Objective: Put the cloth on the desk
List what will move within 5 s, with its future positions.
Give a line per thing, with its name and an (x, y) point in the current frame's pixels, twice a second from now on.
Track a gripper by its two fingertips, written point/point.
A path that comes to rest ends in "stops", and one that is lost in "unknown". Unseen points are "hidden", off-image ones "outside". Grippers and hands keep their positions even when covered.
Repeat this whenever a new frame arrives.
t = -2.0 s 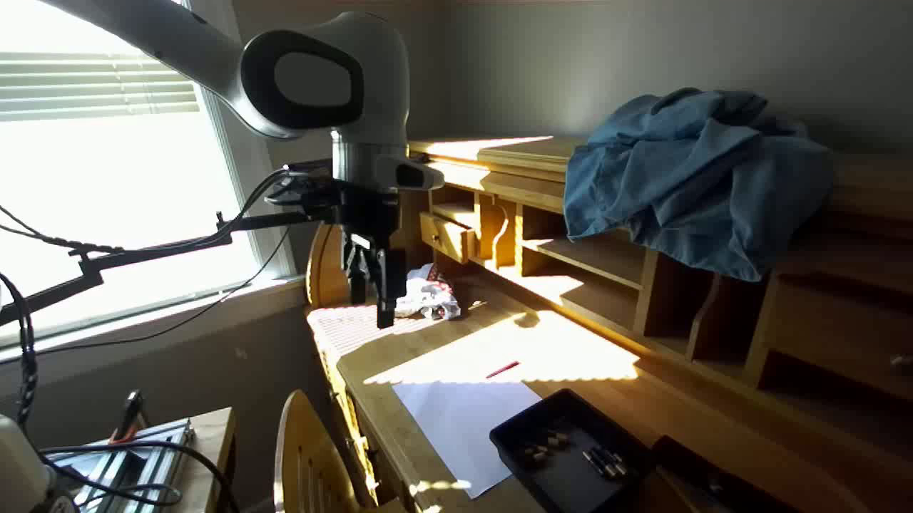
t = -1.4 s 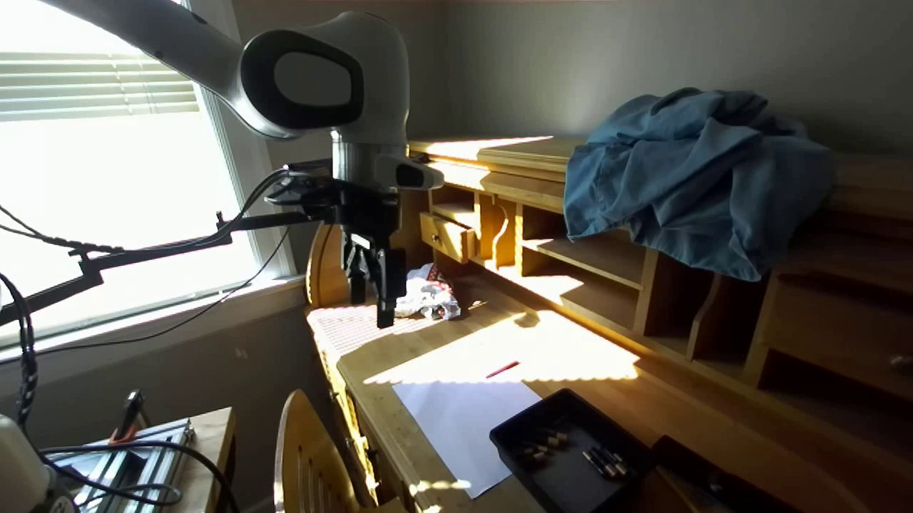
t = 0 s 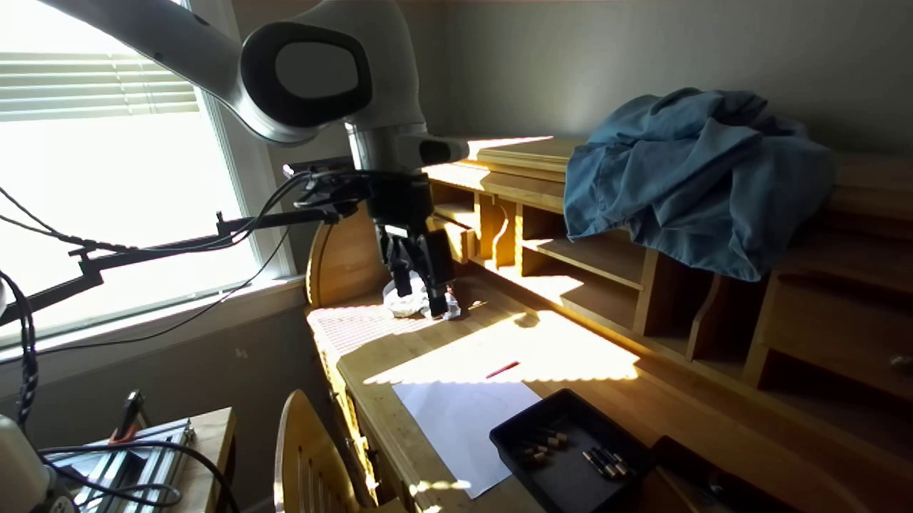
gripper: (442, 312)/(410, 296) (500, 295)/(461, 285) (514, 292)/(475, 282) (577, 263)/(530, 253) (607, 243)/(554, 236) (629, 233)/(572, 228) (667, 212)/(607, 212) (653, 230)/(627, 229) (630, 245)/(630, 245) (645, 226)/(628, 227) (683, 189)/(625, 202)

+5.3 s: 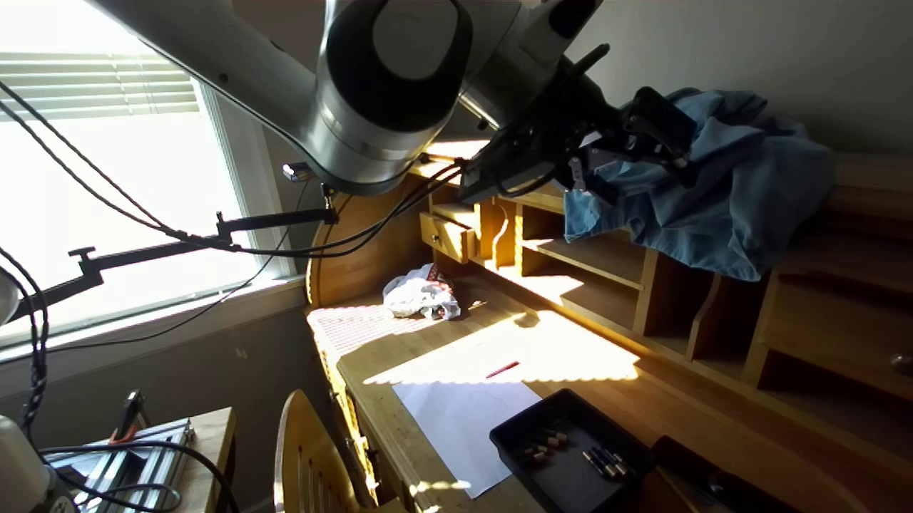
blue cloth: (698, 178) (698, 178) (698, 178) (696, 180) (680, 192) (654, 209) (636, 214) (618, 218) (555, 356) (551, 398) (550, 409)
gripper: (692, 180)/(619, 200) (712, 185)/(635, 204) (707, 203)/(646, 215) (679, 215)/(659, 218) (631, 245)/(630, 245) (558, 285)/(557, 285) (524, 281)/(523, 281) (500, 275)/(498, 275) (480, 276)/(478, 276) stops

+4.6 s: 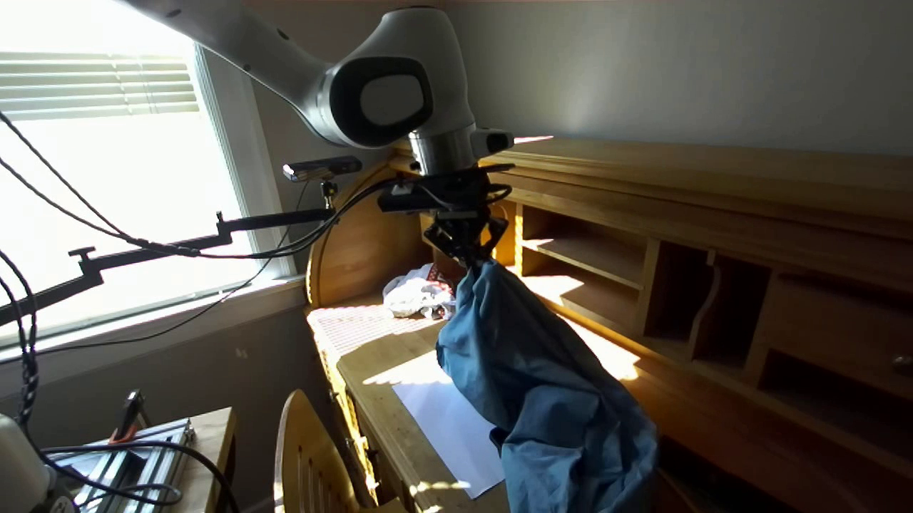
blue cloth: (552, 402) (549, 411) (547, 420) (545, 426) (545, 426) (545, 426) (545, 425) (545, 425) (544, 418) (543, 409) (535, 400)
gripper: (480, 278)/(478, 278) (477, 279)/(475, 279) (502, 293)/(474, 291) (551, 343)/(496, 334) (556, 380)/(513, 352) (554, 416)/(527, 373) (558, 414)/(549, 390) (553, 388)/(553, 387) (539, 328)/(538, 328) (515, 279)/(515, 278) (493, 259)/(493, 258)

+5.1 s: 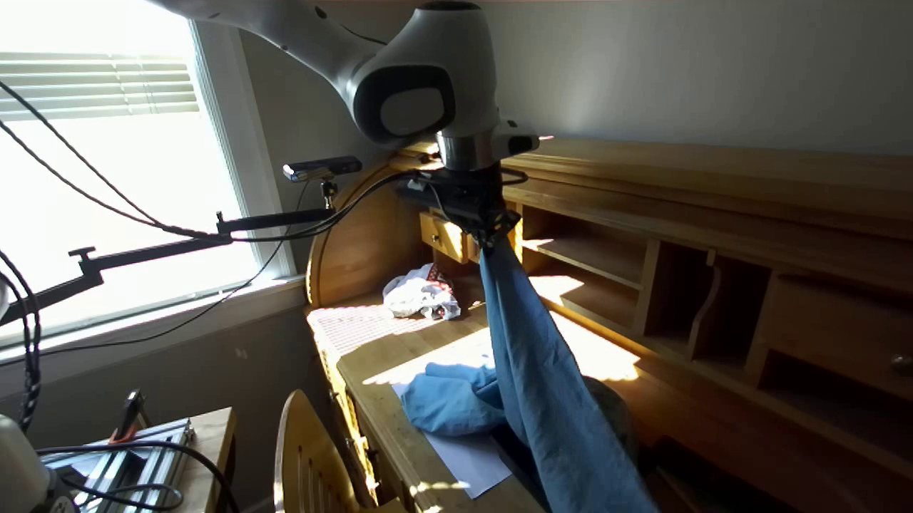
blue cloth: (534, 399) (514, 395) (511, 416) (511, 416) (511, 416) (511, 416) (509, 413) (502, 398) (493, 374) (484, 363) (480, 363)
gripper: (490, 256)/(489, 256) (455, 250)/(454, 250) (474, 279)/(456, 274) (533, 343)/(493, 319) (557, 388)/(508, 363) (556, 401)/(520, 387) (532, 397)/(525, 394) (514, 353)/(513, 353) (499, 309)/(499, 309) (480, 291)/(479, 291) (470, 297)/(470, 297)

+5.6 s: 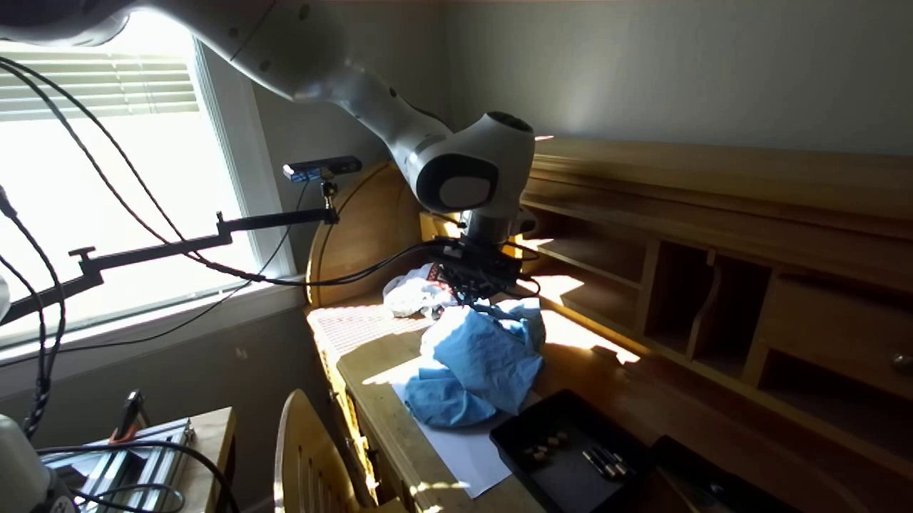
blue cloth: (475, 363) (478, 367) (480, 371) (482, 373) (482, 373) (482, 373) (482, 373) (482, 374) (479, 380) (468, 395) (466, 407)
black tray with batteries: (572, 453) (572, 453) (572, 453) (572, 453) (572, 453) (572, 453) (572, 453) (572, 453) (573, 456) (571, 467) (577, 479)
white paper sheet: (468, 416) (468, 416) (468, 416) (468, 416) (468, 416) (468, 416) (468, 416) (468, 416) (467, 421) (459, 443) (460, 458)
gripper: (468, 310)/(467, 310) (471, 315)/(470, 315) (502, 326)/(481, 320) (533, 350)/(502, 330) (545, 396)/(522, 365) (543, 444)/(531, 400) (527, 468)/(535, 418) (516, 491)/(531, 441) outside/(525, 479) (526, 512)/(530, 504) outside

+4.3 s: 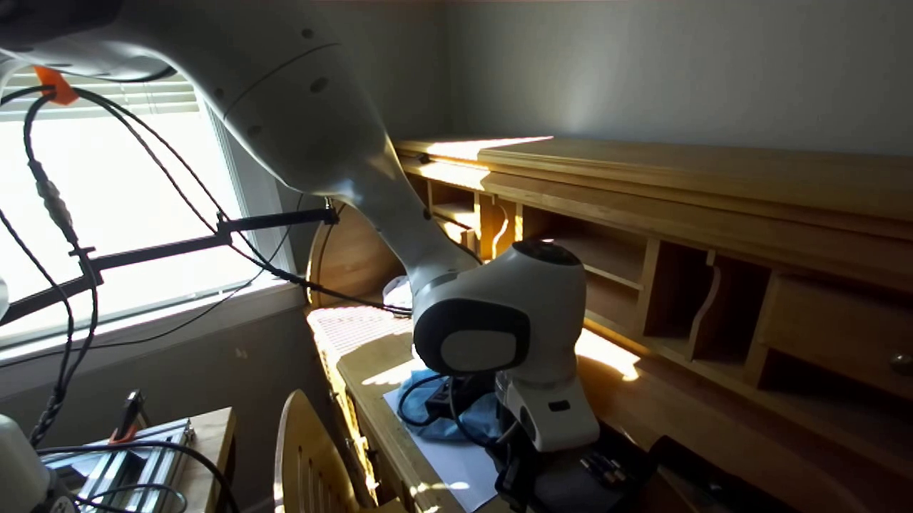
blue cloth: (476, 388) (463, 405) (473, 410) stops
black tray with batteries: (573, 462) (573, 476) (587, 484) (601, 492) (613, 497) (620, 502) stops
white paper sheet: (465, 429) (456, 458) (468, 459) stops
gripper: (518, 512)/(526, 495) outside outside outside outside outside outside outside (567, 503)/(596, 443) (540, 420)/(544, 368) (523, 363)/(504, 322)

